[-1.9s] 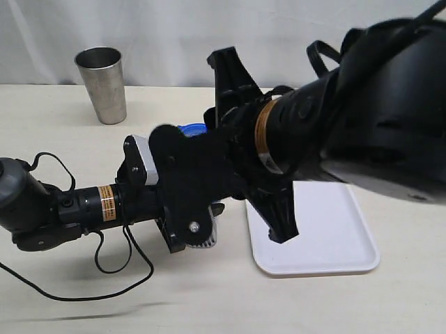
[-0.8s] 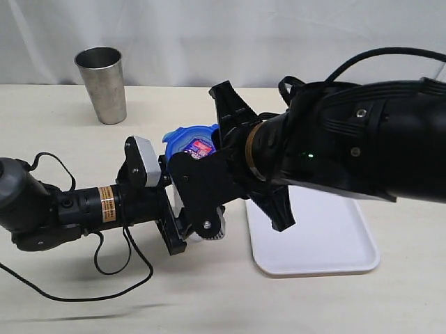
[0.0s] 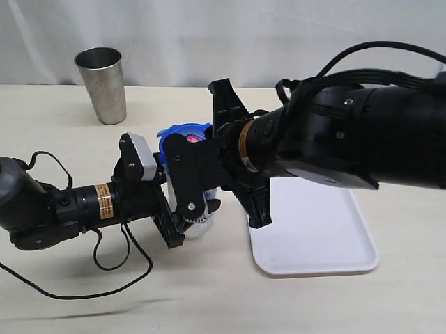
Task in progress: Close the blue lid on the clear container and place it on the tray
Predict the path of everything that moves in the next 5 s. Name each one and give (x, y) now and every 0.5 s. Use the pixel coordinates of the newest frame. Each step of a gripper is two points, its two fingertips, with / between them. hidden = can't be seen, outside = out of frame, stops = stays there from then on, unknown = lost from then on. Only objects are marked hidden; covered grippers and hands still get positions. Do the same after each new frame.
clear container with blue lid: (191, 177) (191, 178) (191, 178) (190, 177) (179, 179) (183, 180) (189, 186) (187, 189) (187, 189) (186, 190) (186, 193)
robot's left gripper: (204, 169)/(223, 205) (200, 167)/(216, 207) (201, 166)/(215, 209) (202, 167)/(215, 209) (196, 167)/(210, 209) (200, 170)/(213, 212) (198, 164)/(208, 208) (198, 163)/(206, 207) (197, 163)/(206, 207) (199, 165)/(206, 210) (200, 167)/(207, 214)
robot's right gripper: (215, 177)/(209, 154) (171, 137)/(189, 99) (211, 143)/(238, 133) (198, 164)/(217, 155) (182, 184)/(199, 179) (205, 185)/(222, 162) (186, 153)/(195, 114) (180, 189)/(175, 149) (183, 198)/(177, 160) (182, 202)/(179, 172) (184, 205)/(181, 179)

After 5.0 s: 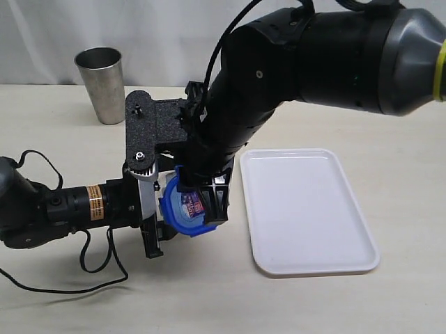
clear container with blue lid: (186, 193) (187, 193) (188, 186) (186, 176) (184, 165) (182, 154) (185, 148) (188, 141) (199, 135) (223, 131) (247, 127)
robot's left gripper: (200, 167)/(207, 214) (200, 171)/(206, 223) (201, 166)/(211, 210) (198, 159)/(211, 199) (197, 146)/(214, 185) (193, 143)/(213, 175) (171, 138)/(196, 159) (168, 124)/(186, 156) (196, 106)/(193, 146) (192, 89)/(179, 128) (260, 114)/(235, 147)
robot's right gripper: (184, 205)/(181, 179) (193, 223)/(190, 203) (172, 162)/(176, 135) (235, 72)/(239, 68) (299, 60)/(303, 58) (369, 118)/(373, 115) (423, 130)/(427, 129) (425, 128)/(429, 127) (420, 133)/(424, 131) stops

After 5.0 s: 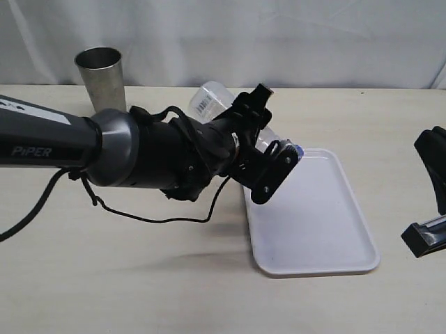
clear container with blue lid: (247, 127) (271, 148) (289, 152) (295, 153) (301, 154) (331, 119) (326, 139) (327, 155) (327, 168) stops
robot's left gripper: (260, 114)/(235, 147) (291, 145)/(263, 176) (308, 142)/(277, 170) (301, 133)/(267, 157) (298, 138)/(300, 180) (342, 102)/(364, 136) (335, 135)/(356, 164) (334, 153)/(353, 184) (333, 161)/(351, 192) (330, 155)/(356, 199) (323, 155)/(347, 200)

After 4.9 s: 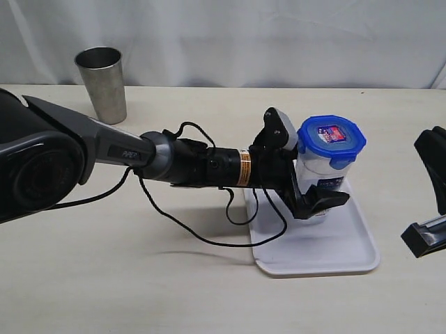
robot's left gripper: (326, 154)/(351, 198) (313, 157)/(335, 201) (292, 152)/(302, 184) (267, 104)/(269, 106) (138, 61)/(138, 61) (42, 117)/(42, 117) (89, 77)/(89, 77) outside outside outside outside

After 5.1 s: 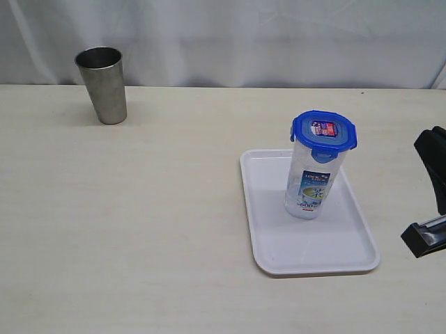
robot's right gripper: (419, 134)/(423, 133) (419, 134)/(423, 133) (419, 134)/(423, 133) (419, 134)/(423, 133) (419, 134)/(423, 133) (419, 134)/(423, 133) (432, 133)/(436, 132) outside outside outside outside

